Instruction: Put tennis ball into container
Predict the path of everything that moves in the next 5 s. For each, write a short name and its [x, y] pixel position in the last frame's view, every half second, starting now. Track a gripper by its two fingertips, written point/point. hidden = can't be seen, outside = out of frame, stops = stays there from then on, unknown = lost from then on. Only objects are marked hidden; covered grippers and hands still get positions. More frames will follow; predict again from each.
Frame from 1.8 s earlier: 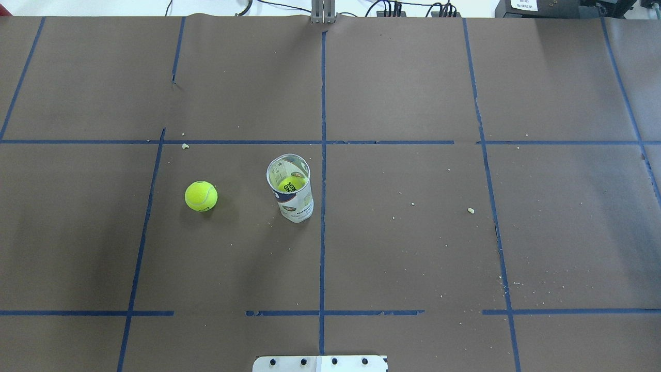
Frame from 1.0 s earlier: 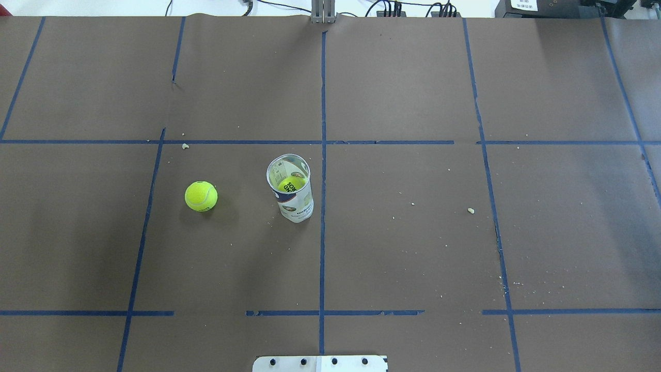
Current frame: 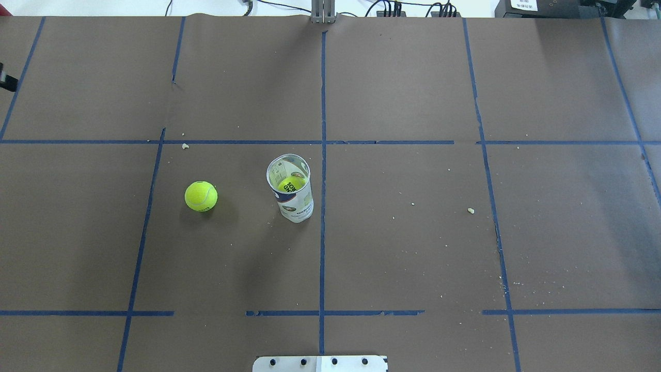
yellow tennis ball: [201, 196] [201, 196] [201, 196] [201, 196] [201, 196] [201, 196] [202, 196] [204, 194] [200, 189] [174, 171] [178, 162]
robot's left gripper: outside/[17, 87] [119, 133]/[162, 132] [170, 171]/[211, 170] [169, 177]/[209, 177] [177, 186]/[215, 186] [181, 196]/[219, 197] [184, 201]/[221, 202] [187, 200]/[220, 202] [193, 196]/[217, 198] [157, 173]/[187, 174] [140, 164]/[176, 163]

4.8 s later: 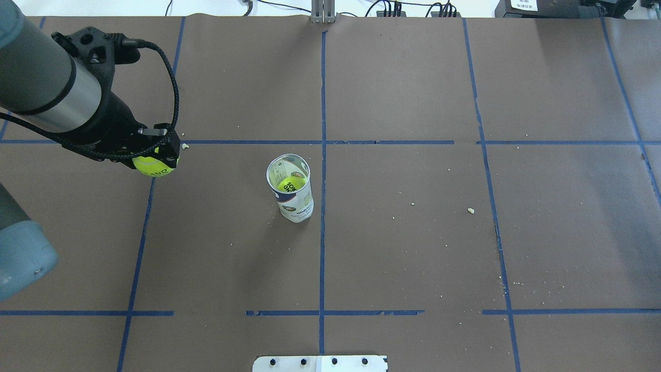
yellow tennis ball: [154, 157] [207, 169] [258, 174] [283, 171] [284, 173] [286, 173] [288, 173] [289, 179] stops
robot's left gripper: [140, 164]/[174, 164] [165, 171]/[202, 167] [249, 185]/[284, 178] [273, 180]/[306, 174] [267, 181]/[300, 175] [271, 179]/[303, 174] [272, 177]/[304, 171] [256, 176]/[306, 168] [241, 175]/[292, 167] [178, 135]/[227, 132] [63, 99]/[112, 104]

